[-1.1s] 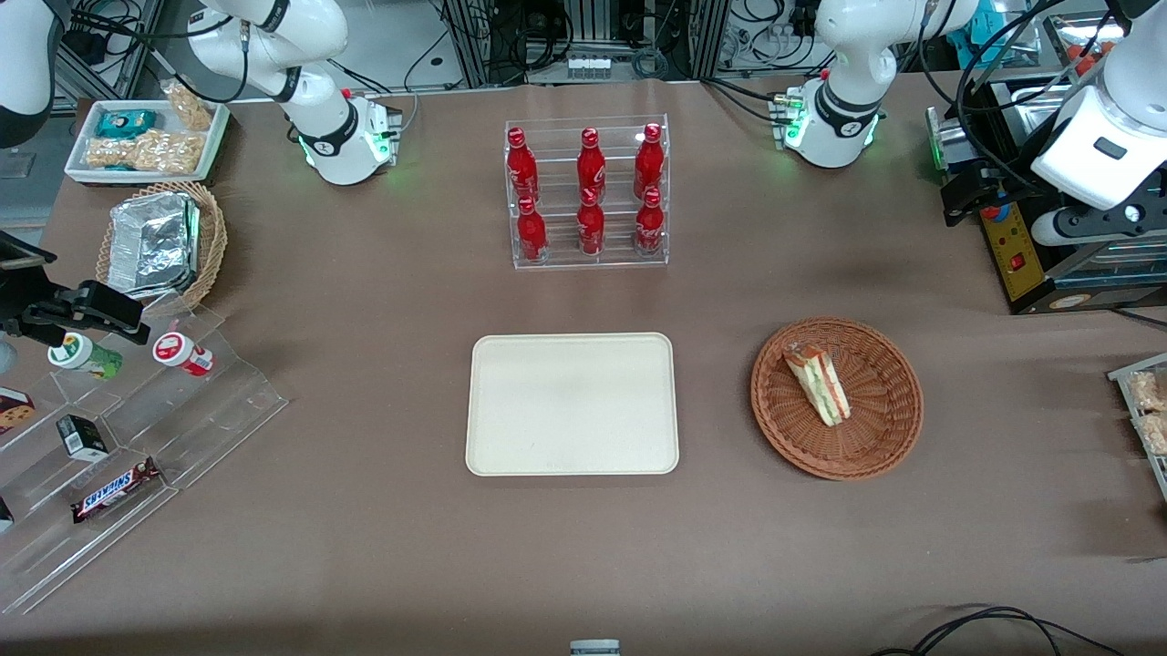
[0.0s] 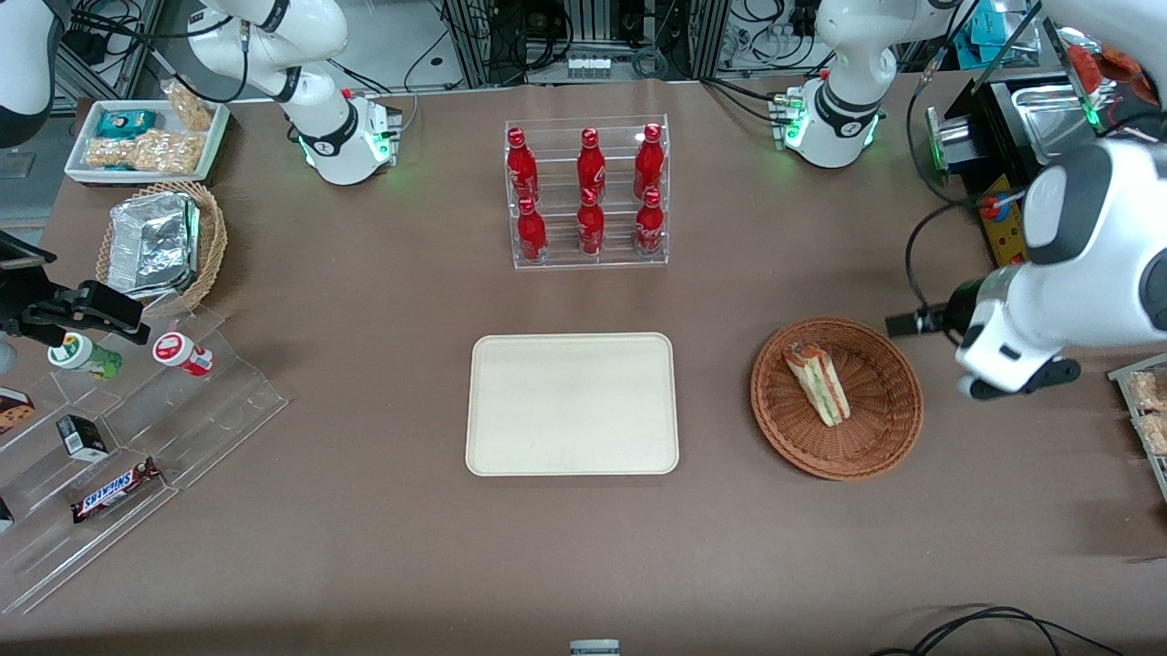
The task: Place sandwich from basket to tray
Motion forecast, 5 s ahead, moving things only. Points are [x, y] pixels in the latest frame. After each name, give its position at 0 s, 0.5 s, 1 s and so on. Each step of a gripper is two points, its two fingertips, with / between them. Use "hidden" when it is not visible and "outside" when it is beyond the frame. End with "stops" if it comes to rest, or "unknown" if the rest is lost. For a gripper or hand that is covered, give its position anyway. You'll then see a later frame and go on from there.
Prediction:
wrapped triangular sandwich: [819, 384] [819, 384] [819, 384] [819, 384] [819, 380] [819, 374] hidden [598, 388] [587, 394] stops
gripper: [891, 325]/[950, 311] [854, 395]/[898, 365] [817, 407]/[858, 379] [795, 395]/[833, 369] [806, 378]/[828, 364] [788, 361]/[799, 359] [679, 352]/[687, 353] [605, 360]/[613, 361] [581, 379]/[589, 379] [577, 389]/[585, 389] [569, 393]/[594, 392]

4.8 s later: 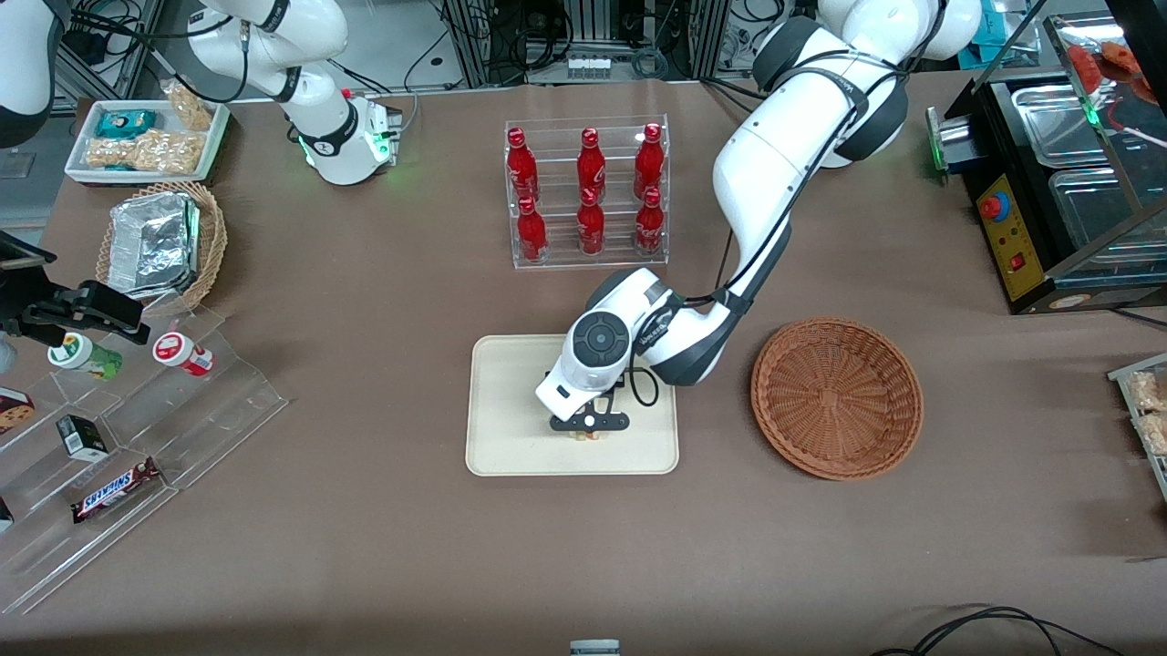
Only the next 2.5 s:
gripper: [575, 390]/[586, 390] [561, 396]/[606, 391] [681, 379]/[742, 364] [872, 294]/[943, 283] [936, 232]/[1013, 224] [951, 205]/[1032, 205]

